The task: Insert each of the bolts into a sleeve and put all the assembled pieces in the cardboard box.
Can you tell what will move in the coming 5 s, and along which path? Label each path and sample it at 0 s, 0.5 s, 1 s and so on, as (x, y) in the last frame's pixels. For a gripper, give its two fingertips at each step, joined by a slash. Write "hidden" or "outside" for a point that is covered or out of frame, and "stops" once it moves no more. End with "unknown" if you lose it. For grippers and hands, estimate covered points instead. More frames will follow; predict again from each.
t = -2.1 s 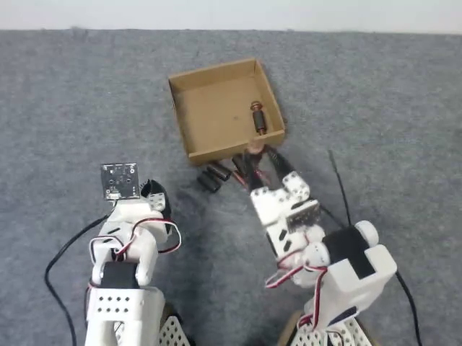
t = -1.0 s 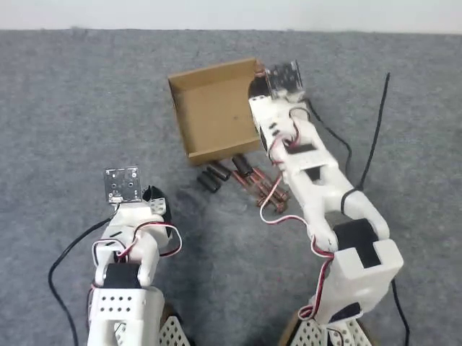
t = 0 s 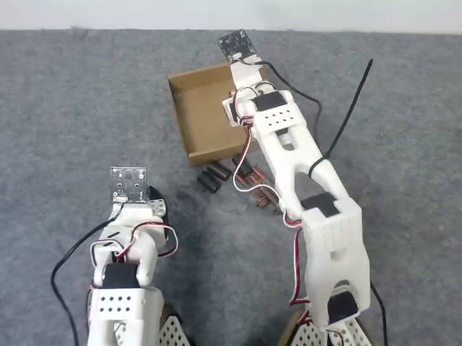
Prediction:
left gripper: (146, 188)/(150, 186) (146, 186)/(150, 184) (146, 185)/(150, 182) (146, 185)/(150, 182) (143, 184)/(147, 181) (136, 181)/(141, 179) stops
right gripper: (236, 114)/(249, 109) (238, 121)/(251, 115) (238, 125)/(253, 119) (242, 126)/(259, 120) (240, 137)/(257, 131) (224, 165)/(240, 156) (219, 172)/(234, 162) (216, 175)/(231, 163) (214, 177)/(227, 164) (215, 177)/(225, 166) (218, 177)/(227, 168)

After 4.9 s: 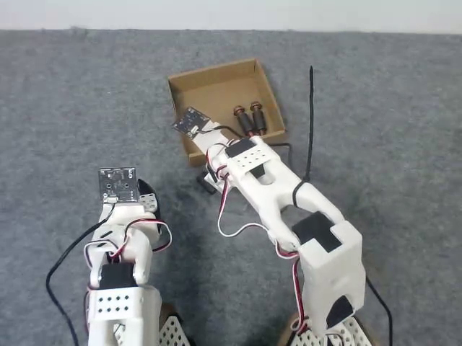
left gripper: (135, 181)/(139, 179) (135, 180)/(139, 178) (135, 180)/(139, 178) (135, 180)/(139, 177) (135, 180)/(139, 177) (135, 180)/(139, 177) (139, 180)/(144, 177) (164, 181)/(172, 179) (206, 185)/(217, 186) (231, 210)/(232, 223) (249, 196)/(249, 212)
right gripper: (215, 176)/(224, 167) (229, 183)/(239, 175) (242, 190)/(254, 184) (261, 198)/(273, 192) (299, 206)/(312, 203) (338, 214)/(350, 214) (369, 220)/(382, 223) stops

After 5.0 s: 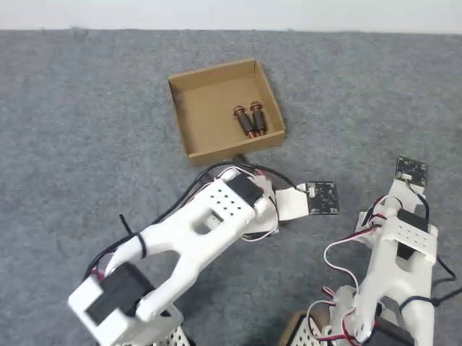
left gripper: (249, 196)/(249, 212) (252, 196)/(252, 212) (257, 197)/(257, 212) (265, 199)/(264, 214) (277, 203)/(276, 214) (275, 205)/(276, 213) (262, 205)/(265, 213) (206, 199)/(213, 201) (176, 190)/(184, 189) (177, 186)/(185, 185) (177, 184)/(185, 183)
right gripper: (370, 221)/(383, 224) (383, 225)/(394, 231) (390, 227)/(401, 235) (390, 227)/(401, 235) (389, 227)/(400, 234) (387, 224)/(399, 231) (383, 221)/(396, 228) stops

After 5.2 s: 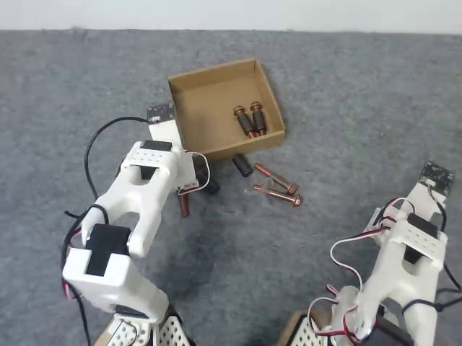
black sleeve: hidden hidden hidden hidden hidden hidden (334, 144) (304, 117) (276, 116) (255, 137) (252, 163)
copper bolt: (183, 195) (180, 184) (180, 184) (183, 182) (180, 189) (163, 210) (158, 208) stops
left gripper: (178, 184)/(186, 182) (175, 182)/(185, 180) (175, 180)/(184, 178) (178, 181)/(188, 179) (175, 184)/(183, 182) (157, 205)/(166, 203) (152, 203)/(161, 200) stops
right gripper: (382, 220)/(394, 226) (382, 220)/(394, 226) (382, 220)/(394, 226) (382, 220)/(394, 226) (382, 220)/(394, 226) (363, 204)/(377, 208) (327, 149)/(341, 149) (297, 121)/(312, 120) (269, 120)/(284, 118) (247, 141)/(262, 137) (244, 168)/(260, 163)

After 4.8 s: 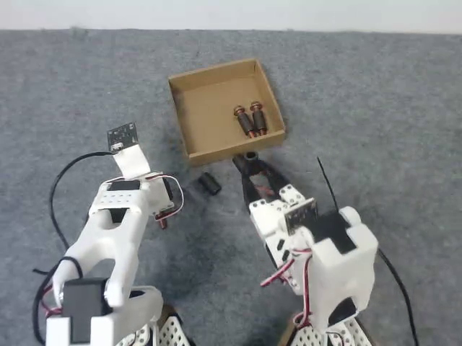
black sleeve: (252, 162) (252, 164) (248, 166) (244, 168) (245, 170) (245, 173) hidden hidden hidden (248, 168) (248, 168)
copper bolt: (158, 208) (158, 208) (169, 154) (179, 101) (205, 114) (232, 127) (234, 140) (237, 152) (243, 163) (248, 169) (249, 169)
left gripper: (152, 203)/(161, 200) (152, 203)/(161, 200) (164, 151)/(174, 150) (176, 99)/(186, 99) (202, 112)/(213, 112) (228, 125)/(239, 126) (230, 137)/(241, 139) (232, 149)/(243, 151) (234, 156)/(253, 160) (234, 157)/(265, 165) (218, 156)/(249, 161)
right gripper: (244, 167)/(260, 162) (244, 169)/(260, 164) (240, 171)/(256, 166) (237, 173)/(253, 168) (237, 174)/(253, 169) (237, 174)/(253, 169) (238, 174)/(254, 169) (239, 174)/(255, 168) (240, 172)/(256, 167) stops

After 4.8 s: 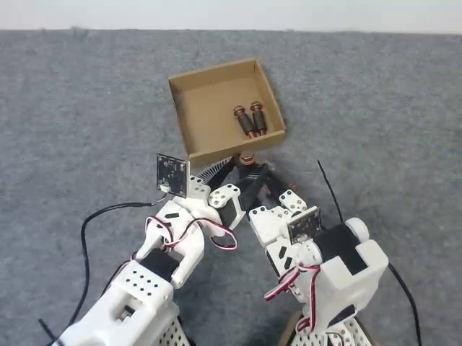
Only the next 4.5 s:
black sleeve: (248, 168) (249, 169) (250, 169) (266, 149) (270, 114) (250, 91) hidden hidden hidden hidden
copper bolt: (248, 169) (250, 169) (251, 169) (266, 150) (270, 114) (250, 92) (237, 96) (234, 106) (232, 114) hidden
left gripper: (235, 156)/(266, 165) (192, 155)/(223, 156) (149, 154)/(180, 147) (124, 183)/(137, 180) (115, 198)/(121, 196) stops
right gripper: (242, 172)/(258, 167) (242, 172)/(258, 167) (243, 172)/(259, 167) (258, 150)/(275, 146) (261, 114)/(279, 110) (242, 91)/(258, 88) (229, 95)/(244, 92) (227, 108)/(241, 104) (226, 118)/(239, 113) (224, 118)/(242, 112)

